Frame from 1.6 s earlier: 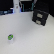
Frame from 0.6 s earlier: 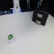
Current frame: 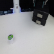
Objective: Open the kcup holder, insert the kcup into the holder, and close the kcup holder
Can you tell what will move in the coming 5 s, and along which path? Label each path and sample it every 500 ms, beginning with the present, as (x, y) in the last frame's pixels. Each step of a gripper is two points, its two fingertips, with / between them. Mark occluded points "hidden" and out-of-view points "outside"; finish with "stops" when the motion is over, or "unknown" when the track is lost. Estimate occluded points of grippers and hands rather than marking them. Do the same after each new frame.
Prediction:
black k-cup holder drawer with silver handle: (40, 15) (40, 15) (40, 15) (40, 15) (40, 15) (40, 15) (40, 15) (40, 15) (40, 15) (40, 15) (40, 16)
robot gripper with teal finger pads: (34, 6)/(43, 8) (36, 9)/(43, 10) (37, 11)/(44, 13) (37, 13)/(44, 15) (36, 14)/(43, 17) (37, 16)/(42, 17) (37, 16)/(42, 17) (37, 16)/(42, 17) (37, 16)/(42, 18) (37, 17)/(42, 18) (36, 18)/(42, 20)

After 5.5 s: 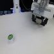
black k-cup holder drawer with silver handle: (40, 17) (40, 19) (39, 20) (39, 21) stops
robot gripper with teal finger pads: (36, 20)/(42, 22) (35, 23)/(41, 25) (34, 25)/(41, 27) (33, 26)/(40, 29) (32, 26)/(40, 31) (28, 26)/(35, 34) (25, 26)/(29, 36) (21, 27)/(23, 38) (17, 28)/(18, 39) (14, 29)/(13, 40) (12, 31)/(10, 43)

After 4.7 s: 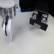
white k-cup with green lid: (11, 39) (11, 39) (11, 39) (11, 38) (12, 35) (17, 26) (25, 17) (32, 11) (37, 9) (40, 9) (41, 10)
robot gripper with teal finger pads: (13, 30)/(11, 41) (11, 31)/(9, 43) (11, 33)/(10, 45) (11, 35)/(10, 43) (12, 31)/(11, 39) (17, 23)/(17, 29) (23, 15)/(25, 19) (29, 9)/(33, 12) (34, 7)/(39, 9) (37, 8)/(42, 10) (39, 9)/(44, 11)

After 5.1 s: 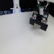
white k-cup with green lid: (42, 11) (41, 13) (40, 14) (40, 16) (41, 13) (41, 12) (40, 14) (40, 16) (40, 15) (40, 15) (39, 17)
robot gripper with teal finger pads: (39, 10)/(44, 11) (38, 11)/(43, 13) (38, 13)/(43, 15) (38, 15)/(43, 16) (39, 12)/(44, 14) (38, 11)/(43, 13) (38, 13)/(42, 15) (38, 15)/(42, 16) (38, 14)/(42, 16) (37, 14)/(42, 16) (37, 16)/(42, 18)

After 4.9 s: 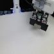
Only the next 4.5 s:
black k-cup holder drawer with silver handle: (39, 21) (39, 21) (39, 21) (39, 21) (39, 21) (39, 21) (39, 21) (39, 20) (40, 18) (40, 16)
robot gripper with teal finger pads: (37, 16)/(42, 18) (37, 16)/(43, 18) (37, 13)/(45, 15) (34, 15)/(42, 18) (32, 18)/(41, 21) (33, 23)/(42, 25) (33, 27)/(42, 29) (34, 28)/(43, 29) (37, 26)/(45, 26) (39, 23)/(46, 22)

